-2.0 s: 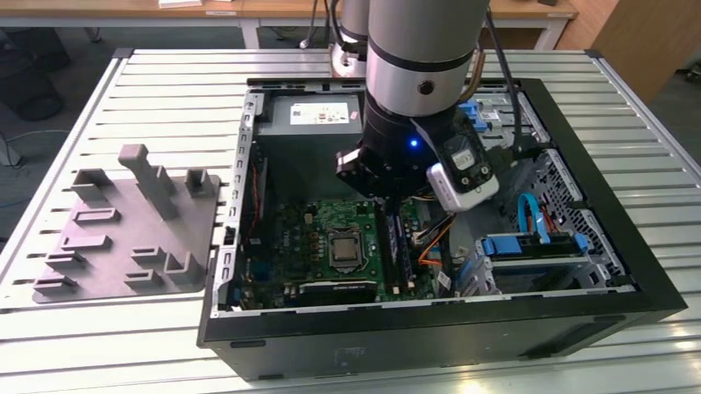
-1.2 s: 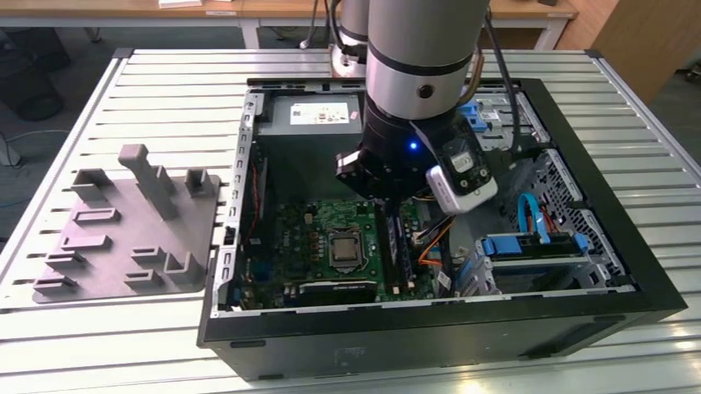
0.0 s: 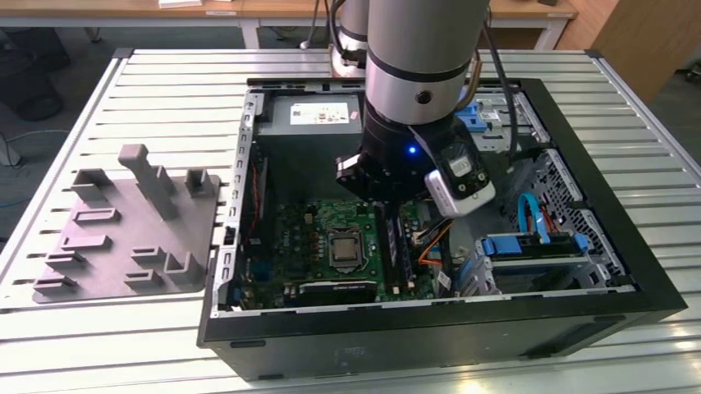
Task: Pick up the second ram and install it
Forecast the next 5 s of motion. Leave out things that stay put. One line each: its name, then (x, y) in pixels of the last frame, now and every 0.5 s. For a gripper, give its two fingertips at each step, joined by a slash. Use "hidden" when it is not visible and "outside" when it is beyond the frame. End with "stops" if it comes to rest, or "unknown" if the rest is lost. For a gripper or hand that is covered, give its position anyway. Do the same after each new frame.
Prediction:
blue RAM stick: (394, 216) (394, 217) (394, 219) (394, 220) (394, 222) (394, 224) (394, 226) stops
gripper: (395, 217)/(392, 217) (395, 218)/(392, 218) (394, 220)/(391, 220) (394, 222)/(391, 223) (394, 225)/(390, 225) (393, 227)/(390, 227) (394, 228)/(391, 228) stops

